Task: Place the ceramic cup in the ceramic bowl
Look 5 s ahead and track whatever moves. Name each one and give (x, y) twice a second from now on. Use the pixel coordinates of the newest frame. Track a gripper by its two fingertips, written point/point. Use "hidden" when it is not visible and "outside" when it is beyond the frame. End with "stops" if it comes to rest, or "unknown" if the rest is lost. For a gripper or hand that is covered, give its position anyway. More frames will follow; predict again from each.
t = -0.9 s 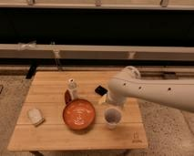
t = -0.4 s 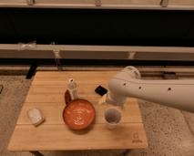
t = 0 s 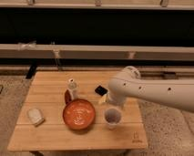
white ceramic cup: (113, 118) (113, 118) (113, 118) (113, 118) (113, 118) (113, 118) (113, 118) (114, 117) (109, 111) (99, 110) (92, 109)
robot's right gripper: (100, 104)/(123, 108) (100, 104)/(123, 108) (100, 104)/(123, 108) (100, 104)/(122, 107) (93, 112)/(116, 112) (90, 117)/(112, 116) (94, 118)/(111, 117) (105, 116)/(108, 116) (101, 110)/(102, 110) (89, 109)/(91, 109) (76, 115)/(83, 111)

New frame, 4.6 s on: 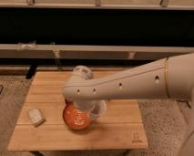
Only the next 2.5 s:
white ceramic cup: (97, 110) (90, 109) (84, 109) (77, 109) stops
robot's right gripper: (87, 110)/(89, 109) (73, 116)/(82, 111) (63, 117)/(81, 104) (65, 116)/(83, 102) (69, 107)/(88, 94) (76, 96)/(95, 88)

